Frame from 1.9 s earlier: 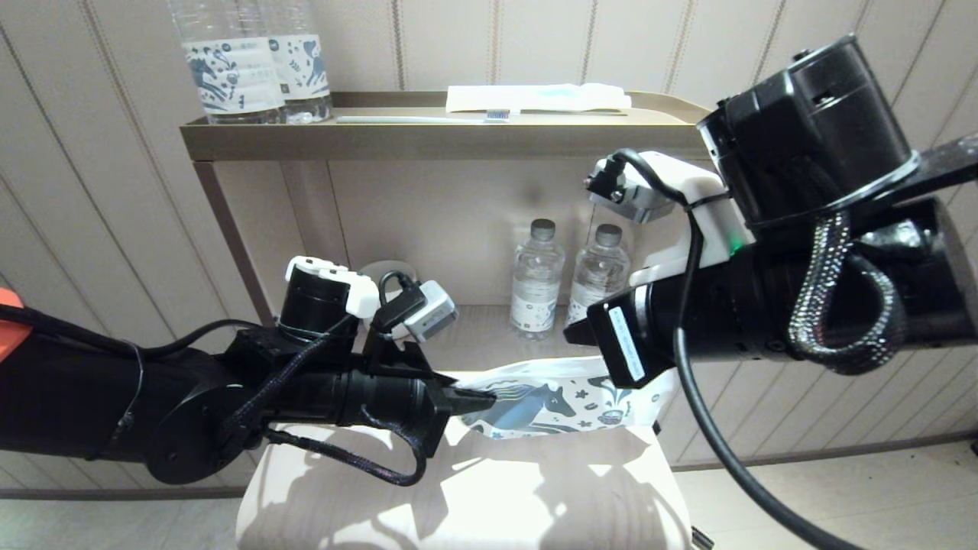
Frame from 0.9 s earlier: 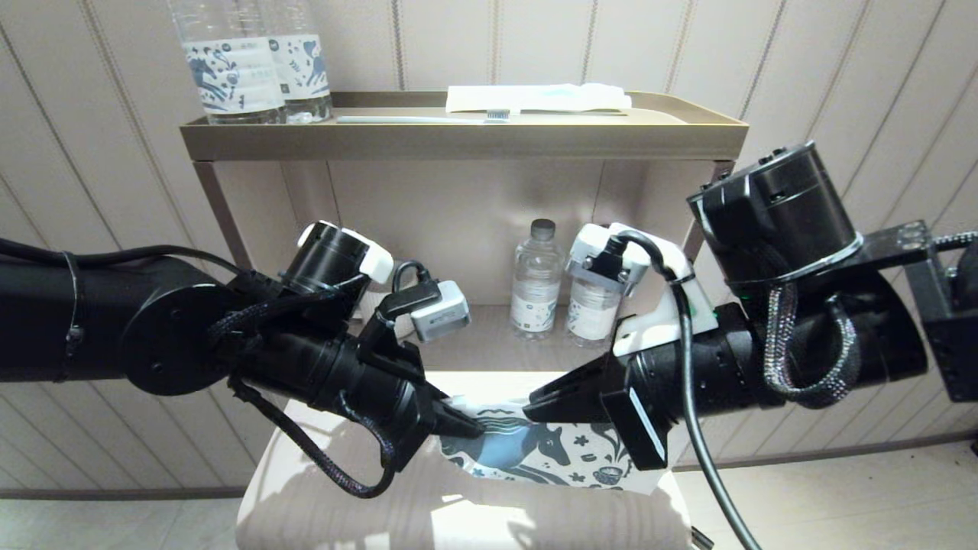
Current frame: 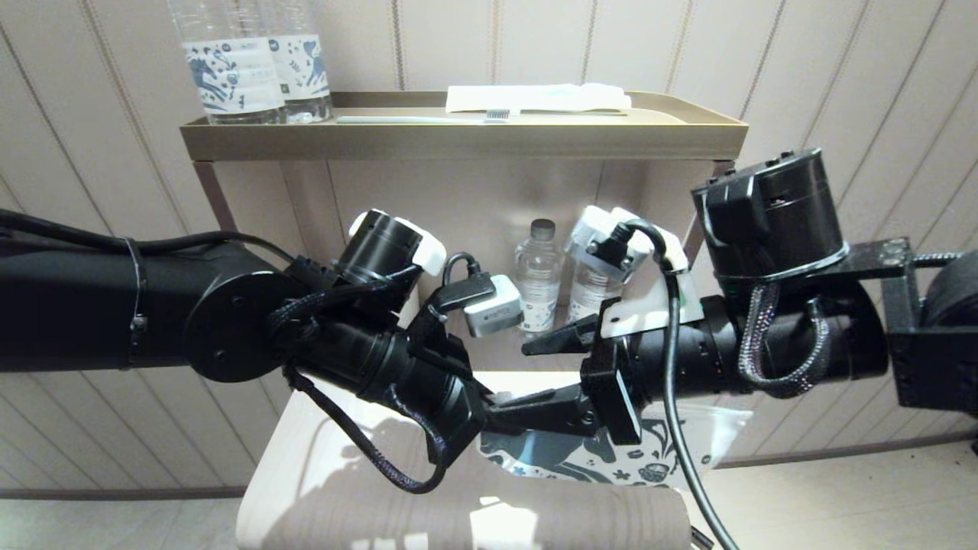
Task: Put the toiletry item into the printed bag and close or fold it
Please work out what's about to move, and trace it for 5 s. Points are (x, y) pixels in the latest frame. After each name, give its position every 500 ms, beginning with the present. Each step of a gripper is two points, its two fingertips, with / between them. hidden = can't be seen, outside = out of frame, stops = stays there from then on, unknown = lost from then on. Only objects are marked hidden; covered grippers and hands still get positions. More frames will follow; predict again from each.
robot's right gripper: (491, 416)/(526, 350) (493, 444)/(523, 365) (501, 430)/(524, 369) (514, 405)/(514, 402) (513, 409)/(514, 406) (506, 420)/(515, 392) (497, 438)/(517, 380) (489, 441)/(515, 372) (494, 428)/(512, 380) (503, 405)/(504, 402) (507, 403)/(509, 399)

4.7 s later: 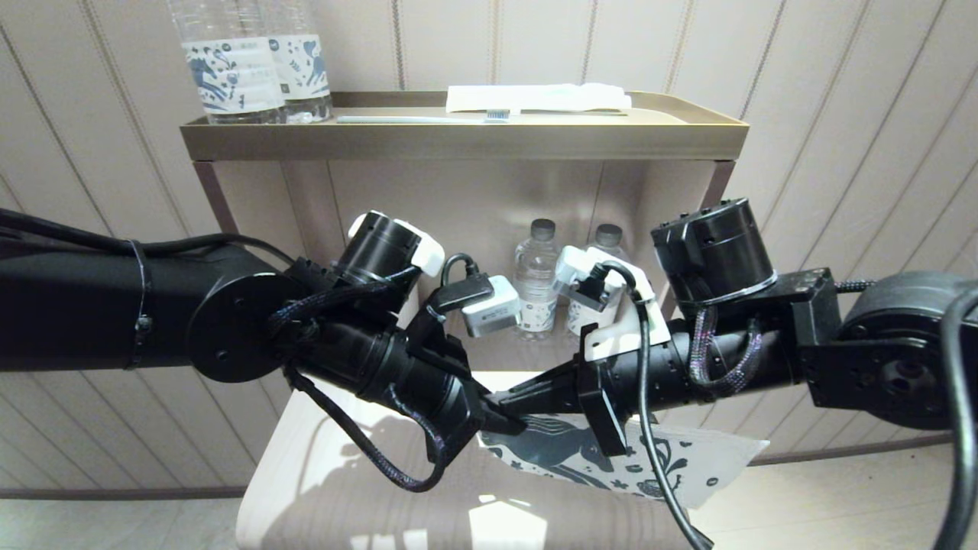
white pouch with blue horse print: (616, 449) (616, 443) (589, 422) (594, 427) (597, 426) (600, 426) (601, 427) (603, 427) (608, 434) (625, 461) (624, 453)
robot's right gripper: (502, 405)/(504, 402) (520, 389)/(521, 387) (566, 362)/(567, 360) (553, 359)/(557, 349) (518, 383)/(534, 340) (494, 418)/(516, 358) (485, 436)/(509, 369) (487, 445)/(511, 374) (499, 418)/(505, 397) (503, 413)/(504, 409) (514, 407)/(514, 404)

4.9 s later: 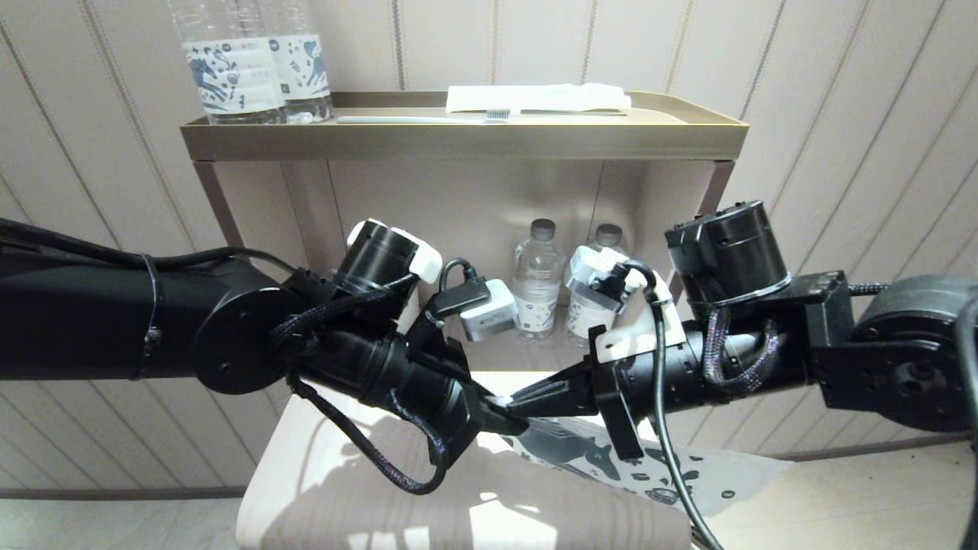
white pouch with blue horse print: (634, 460) (559, 405) (559, 403) (579, 414) (598, 425) (605, 426) (607, 426) (607, 426) (607, 426) (608, 435) (614, 461)
robot's left gripper: (518, 425)/(519, 427) (490, 397)/(490, 399) (496, 404)/(496, 406) (514, 418)/(515, 420) (522, 422)/(523, 424) stops
robot's right gripper: (512, 408)/(513, 404) (529, 391)/(529, 389) (524, 380)/(524, 378) (515, 399)/(521, 374) (507, 430)/(520, 372) (499, 443)/(514, 373) (493, 451)/(510, 375) (493, 454)/(510, 376) (493, 455)/(511, 376) (493, 454)/(510, 375) (498, 426)/(506, 391)

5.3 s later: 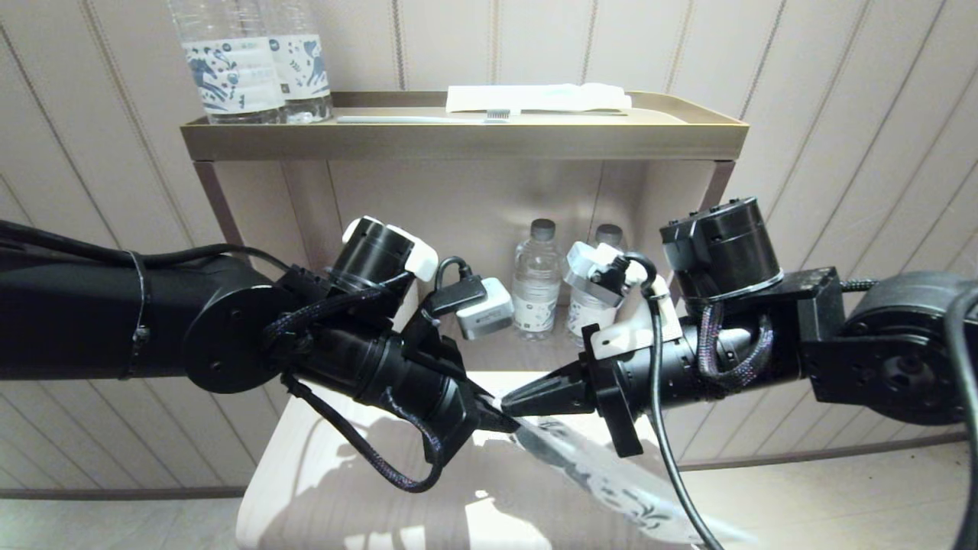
white pouch with blue horse print: (617, 478) (613, 465) (611, 442) (612, 432) (611, 432) (609, 431) (611, 435) (617, 445) (623, 454) (590, 435) (532, 396)
robot's left gripper: (520, 427)/(521, 429) (521, 424)/(522, 427) (520, 421)/(521, 423) (521, 422)/(522, 424) (520, 424)/(521, 426) (520, 424)/(521, 427) (520, 426)/(521, 428) (521, 424)/(522, 426) (520, 425)/(521, 427) (495, 405)/(496, 406) (449, 372)/(450, 374)
robot's right gripper: (503, 411)/(503, 408) (505, 408)/(506, 405) (500, 428)/(511, 384) (493, 438)/(509, 376) (488, 441)/(507, 372) (487, 445)/(506, 372) (491, 434)/(505, 381) (498, 405)/(499, 401) (501, 409)/(502, 405) (509, 403)/(510, 399) (528, 379)/(529, 375)

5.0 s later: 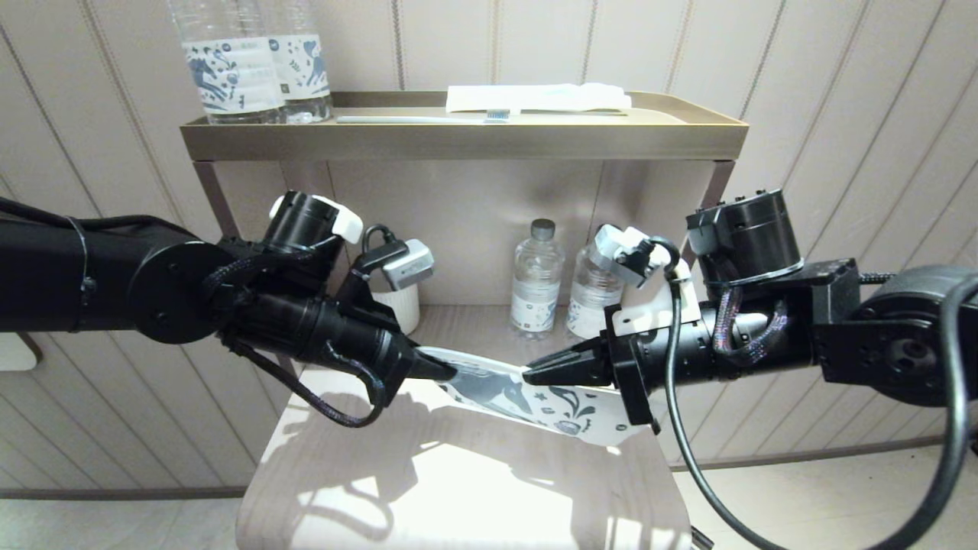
white pouch with blue horse print: (532, 396) (501, 374) (474, 355) (477, 352) (488, 360) (494, 365) (496, 368) (499, 366) (494, 377) stops
robot's left gripper: (449, 372)/(450, 374) (406, 350)/(407, 351) (395, 346)/(396, 347) (410, 355)/(411, 356) (432, 369)/(433, 370) (432, 373)/(433, 374) (434, 378)/(435, 379) (438, 377)/(439, 378) (435, 370)/(448, 388) (436, 369)/(447, 382) (443, 365)/(444, 366)
robot's right gripper: (528, 379)/(529, 375) (538, 359)/(539, 356) (559, 329)/(560, 327) (570, 319)/(571, 317) (564, 327)/(567, 322) (557, 329)/(574, 306) (580, 303)/(601, 271) (585, 299)/(607, 262) (585, 297)/(608, 260) (589, 290)/(604, 268) (596, 280)/(597, 279)

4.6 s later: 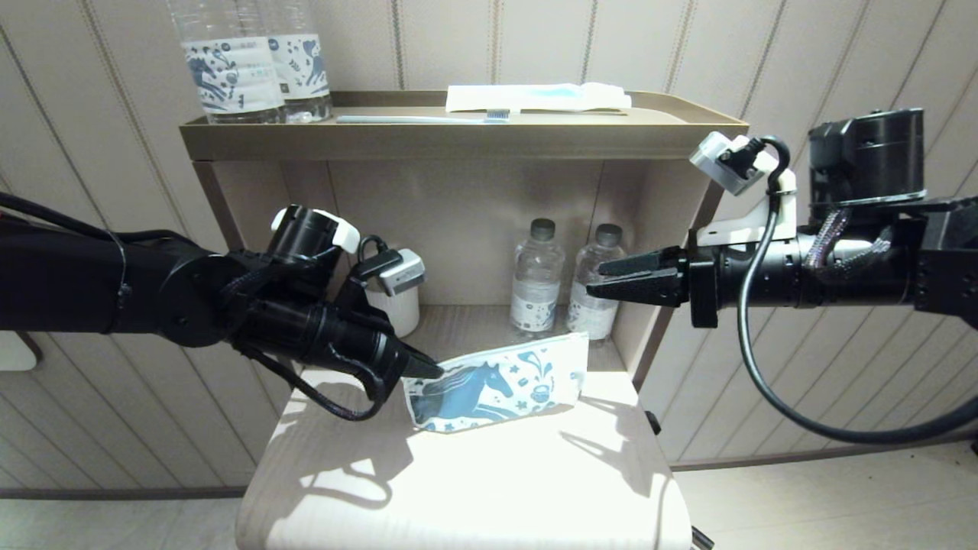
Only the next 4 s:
robot's left gripper: (441, 372)/(442, 374) (444, 366)/(444, 367) (433, 345)/(455, 372) (409, 338)/(442, 381) (349, 335)/(350, 336) (124, 352)/(127, 352) outside outside outside
robot's right gripper: (590, 288)/(603, 269) (596, 279)/(597, 278) (596, 281)/(597, 280) (597, 281)/(598, 280) (604, 272)/(605, 270) (693, 262)/(695, 261) outside outside outside

